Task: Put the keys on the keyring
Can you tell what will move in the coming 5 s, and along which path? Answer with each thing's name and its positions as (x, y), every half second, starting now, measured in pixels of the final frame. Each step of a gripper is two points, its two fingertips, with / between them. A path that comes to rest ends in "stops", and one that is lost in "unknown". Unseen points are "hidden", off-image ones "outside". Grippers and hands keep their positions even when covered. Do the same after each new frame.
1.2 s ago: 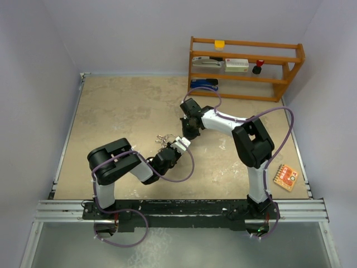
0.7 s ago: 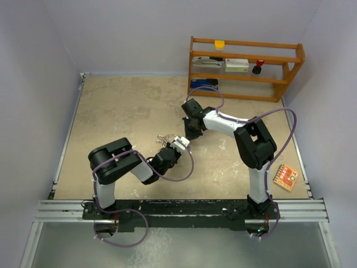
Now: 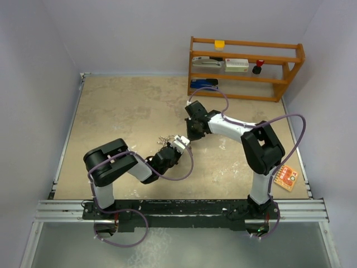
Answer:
metal keyring with tagged keys: (171, 141) (193, 134) (201, 123) (199, 115) (199, 114) (178, 120) (178, 126) (193, 130) (201, 132) (206, 135) (206, 135)
robot's left gripper: (179, 146)/(180, 147) (155, 129)/(161, 131) (152, 129)/(158, 130) (152, 129)/(158, 130) (141, 127)/(155, 127) (131, 124)/(146, 122) (132, 127)/(147, 125) (135, 129)/(149, 127) (136, 129)/(150, 127) (134, 129)/(150, 126) (132, 120)/(149, 115)
robot's right gripper: (191, 139)/(191, 139) (197, 121)/(197, 121) (206, 97)/(206, 97) (206, 93)/(206, 93) (194, 94)/(194, 94) (168, 102)/(168, 102) (185, 111)/(185, 111) (205, 118)/(205, 118) (217, 123)/(220, 124) (223, 122)/(239, 126) (242, 116)/(258, 128)

